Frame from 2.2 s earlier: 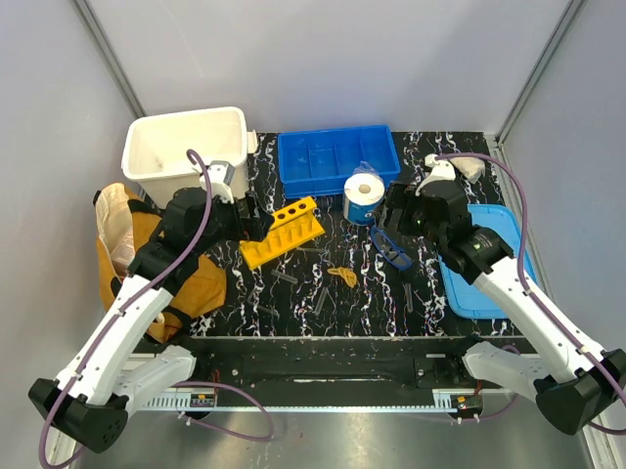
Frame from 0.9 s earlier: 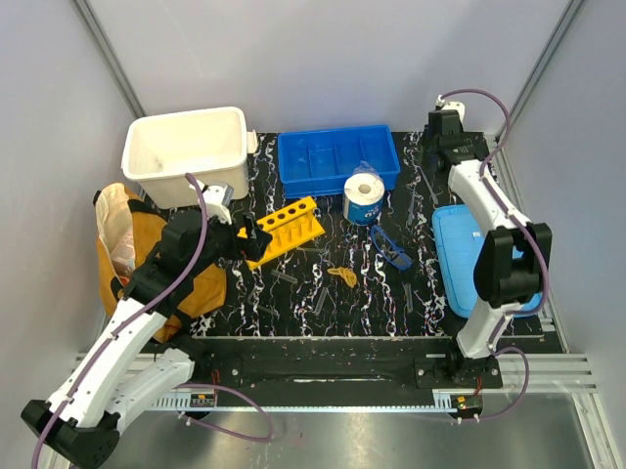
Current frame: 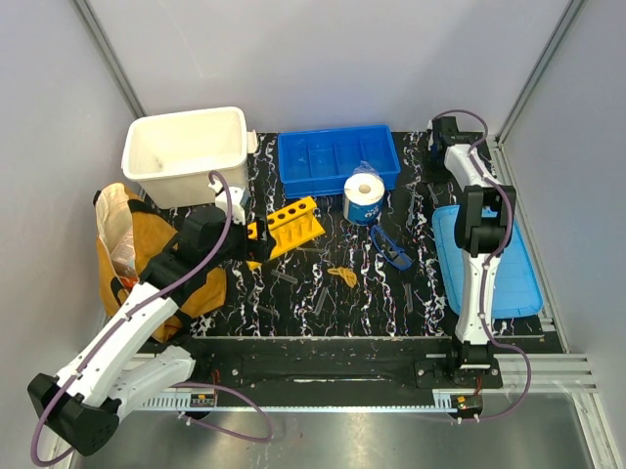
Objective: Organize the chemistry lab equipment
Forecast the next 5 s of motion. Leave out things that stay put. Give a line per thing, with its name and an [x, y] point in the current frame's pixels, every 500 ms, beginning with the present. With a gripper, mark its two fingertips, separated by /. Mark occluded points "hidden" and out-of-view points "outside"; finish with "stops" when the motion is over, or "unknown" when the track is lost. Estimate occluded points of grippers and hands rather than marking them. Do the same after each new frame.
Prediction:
clear plastic pipette 1: [428, 186] [429, 186] [412, 155] [396, 131] [390, 142] [384, 153] [381, 159] stops
robot's right gripper: [426, 185]/[434, 185] [429, 189]/[429, 189] [424, 174]/[424, 174] [385, 127]/[385, 127] [374, 145]/[374, 145] [378, 151]/[380, 151] [390, 150]/[396, 150] [414, 183]/[423, 185] [411, 200]/[419, 202] [412, 207]/[418, 208] [414, 208]/[415, 208]

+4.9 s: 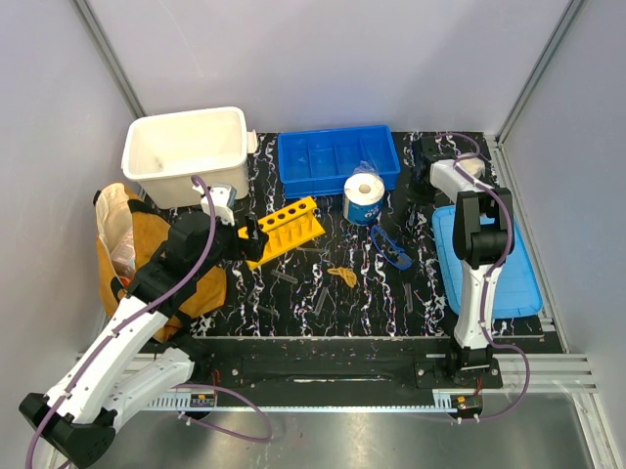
clear plastic pipette 2: [412, 207] [414, 205] [409, 157] [383, 138] [376, 149] [378, 158] stops
robot's right gripper: [414, 208]/[416, 208] [416, 207]/[416, 207] [409, 155]/[409, 155] [377, 142]/[377, 142] [377, 149]/[378, 149] [379, 152]/[384, 152] [400, 152]/[406, 152] [407, 240]/[417, 242] [374, 265]/[386, 266] [355, 254]/[367, 254] [362, 221]/[376, 220]

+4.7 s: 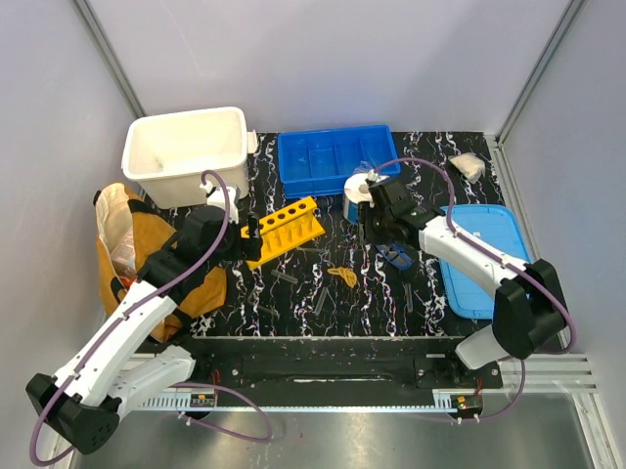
slender clear glass tube: [314, 250] [314, 250] [314, 250] [314, 250] [316, 251] [320, 251] [322, 250] [326, 252] [328, 203] [328, 163] hidden
robot's left gripper: [228, 237]/[261, 240] [232, 238]/[264, 241] [221, 244]/[253, 246] [217, 249]/[249, 250] [216, 249]/[248, 250] [216, 250]/[247, 251] [217, 251]/[249, 253] stops
robot's right gripper: [357, 240]/[370, 239] [360, 219]/[372, 219] [326, 253]/[336, 252] [325, 256]/[332, 255] [331, 256]/[332, 255] [340, 253]/[340, 253] [341, 253]/[343, 253] [343, 254]/[343, 254] [348, 230]/[348, 230] [354, 145]/[354, 145] [352, 145]/[352, 145]

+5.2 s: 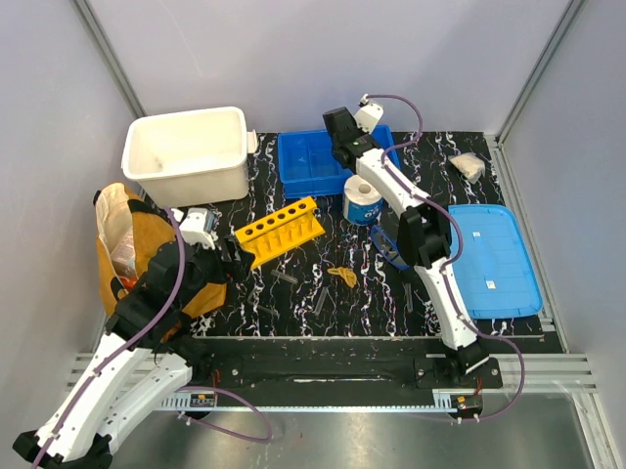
robot's left gripper: [223, 252]/[254, 255] [225, 252]/[256, 255] [225, 252]/[256, 255] [223, 252]/[253, 255] [217, 250]/[248, 253] [195, 249]/[227, 248] [170, 252]/[201, 249] [165, 254]/[195, 249] [165, 254]/[195, 249] [180, 253]/[212, 245] [205, 257]/[237, 250]
robot's right gripper: [352, 143]/[352, 143] [357, 157]/[357, 158] [352, 154]/[356, 156] [341, 136]/[349, 138] [303, 237]/[312, 232] [262, 292]/[269, 286] [259, 308]/[266, 302] [260, 311]/[266, 306] [273, 307]/[273, 306] [286, 312]/[286, 312] [287, 301]/[287, 301]

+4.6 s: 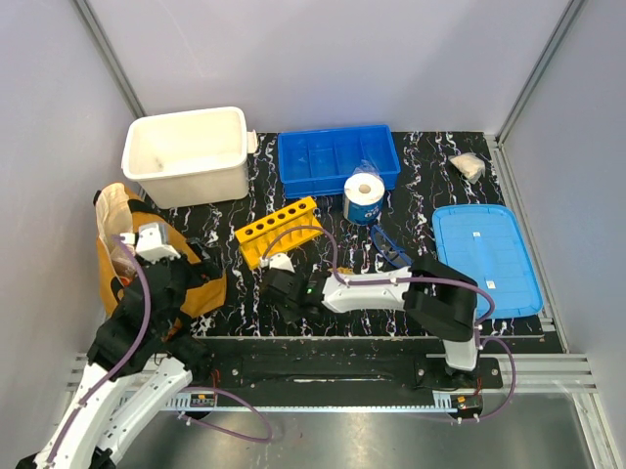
robot's left gripper: [187, 254]/[219, 246] [206, 252]/[239, 245] [217, 253]/[250, 252] [232, 251]/[263, 255] [236, 253]/[266, 258] [237, 254]/[267, 259] [237, 254]/[267, 259] [233, 252]/[264, 256] stops
robot's right gripper: [287, 312]/[288, 312] [286, 292]/[286, 292] [317, 211]/[317, 211] [337, 147]/[337, 147] [346, 148]/[346, 148] [344, 157]/[344, 157] [341, 153]/[345, 153] [353, 133]/[364, 132] [365, 215]/[382, 217] [384, 259]/[398, 264] [403, 281]/[418, 289]

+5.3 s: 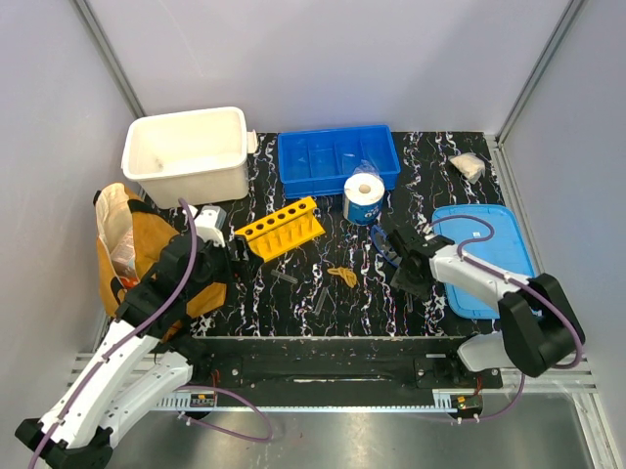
clear test tube: [408, 297] [403, 297] [385, 296] [367, 272] [350, 240] [346, 232] [345, 230] [344, 230] [324, 218] hidden hidden
robot's left gripper: [234, 256]/[263, 259] [235, 256]/[262, 259] [254, 262]/[277, 266] [286, 262]/[305, 265] [325, 248]/[342, 253] [340, 239]/[354, 243] [347, 238]/[352, 239] [344, 237]/[348, 238] [300, 210]/[304, 211] [292, 219]/[296, 220] [302, 215]/[306, 217]
robot's right gripper: [400, 289]/[415, 297] [400, 292]/[407, 295] [387, 296]/[389, 297] [362, 259]/[363, 261] [352, 234]/[353, 237] [353, 232]/[353, 234] [353, 231]/[353, 233] [356, 231]/[355, 237] [366, 243]/[373, 260] [371, 252]/[386, 268] [373, 248]/[389, 263]

